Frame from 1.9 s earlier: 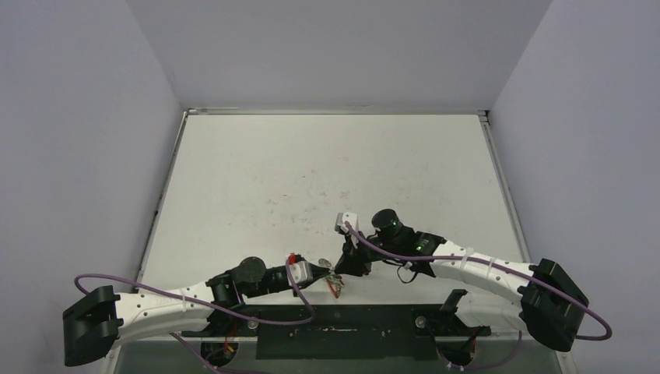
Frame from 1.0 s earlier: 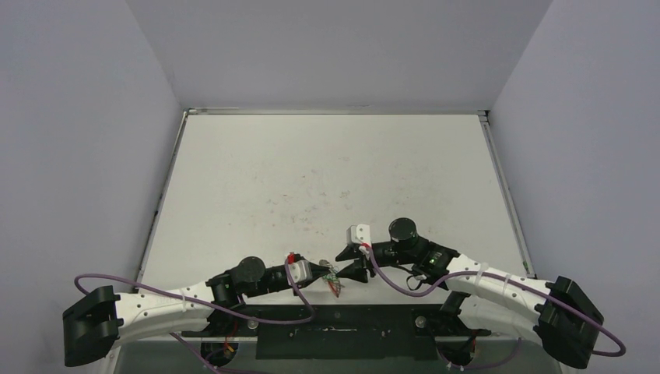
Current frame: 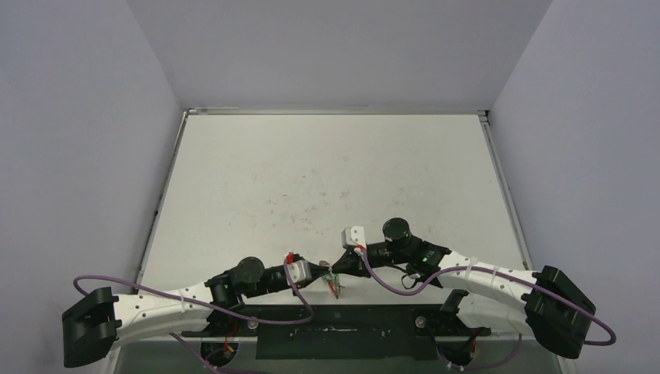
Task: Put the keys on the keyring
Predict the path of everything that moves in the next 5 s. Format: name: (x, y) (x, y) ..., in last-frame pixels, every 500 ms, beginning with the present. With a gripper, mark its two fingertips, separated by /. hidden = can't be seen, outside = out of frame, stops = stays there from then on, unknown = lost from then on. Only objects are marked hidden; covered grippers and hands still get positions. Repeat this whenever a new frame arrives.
robot's right gripper: (332, 270)/(332, 267) (341, 273)/(341, 270) (346, 271)/(346, 268) (344, 274)/(344, 271) (342, 274)/(343, 271) (341, 271)/(342, 257) (341, 276)/(340, 261) (338, 270)/(338, 267) stops

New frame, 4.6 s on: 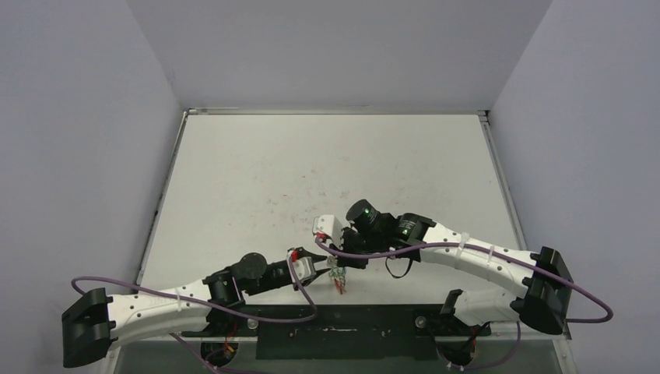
robot's right gripper: (338, 264)/(338, 262) (337, 267)/(337, 264) (336, 266)/(337, 264) (340, 261)/(344, 242) (335, 265)/(338, 247) (335, 263)/(336, 260) (336, 263)/(336, 261) (331, 265)/(331, 262) (340, 273)/(341, 255) (337, 273)/(336, 260) (329, 272)/(328, 266)

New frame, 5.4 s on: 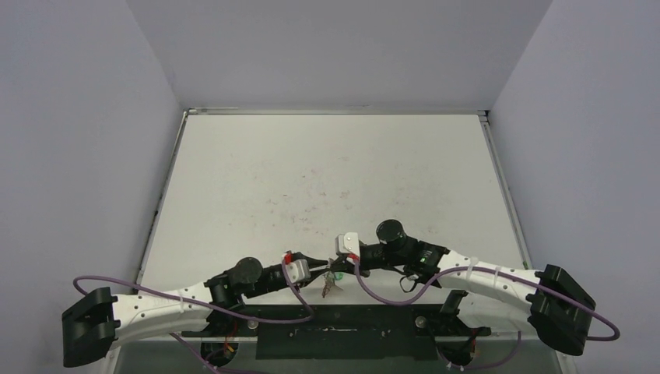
robot's right gripper: (330, 268)/(330, 265) (334, 262)/(334, 259) (333, 266)/(333, 263) (332, 266)/(332, 263) (334, 268)/(333, 250) (333, 264)/(333, 250) (333, 262)/(333, 257) (333, 263)/(333, 261) (330, 267)/(330, 263) (329, 266)/(330, 255) (332, 264)/(332, 261)

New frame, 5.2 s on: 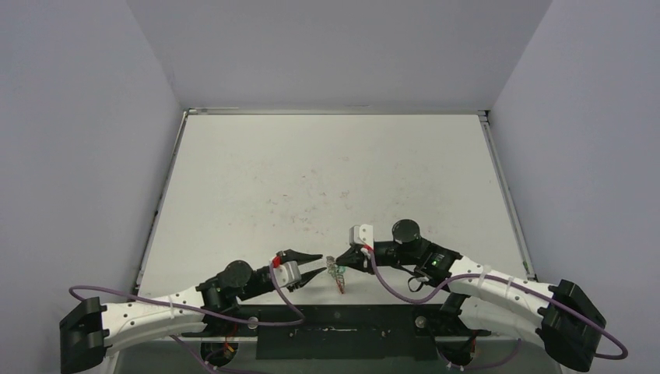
large metal keyring with red grip: (336, 274) (335, 265) (330, 262) (326, 261) (330, 262) (334, 263) stops
key with green tag: (339, 272) (340, 254) hidden hidden hidden (338, 251) stops
key with blue tag: (341, 274) (347, 267) (345, 267) (341, 269) (345, 278) (350, 288) stops
robot's left gripper: (323, 256)/(326, 266) (316, 250)/(323, 267) (324, 252)/(330, 266) (330, 256)/(332, 261) (335, 258)/(335, 260) (330, 246)/(337, 263) (305, 220)/(327, 237) (232, 195)/(262, 195) (215, 203)/(244, 202) (210, 197)/(239, 196) (210, 197)/(239, 196)
robot's right gripper: (336, 262)/(336, 259) (348, 259)/(349, 256) (337, 257)/(337, 254) (335, 261)/(336, 259) (335, 262)/(335, 259) (344, 263)/(347, 249) (368, 224)/(392, 209) (408, 199)/(440, 196) (415, 198)/(446, 197) (425, 191)/(455, 193) (423, 191)/(453, 193)

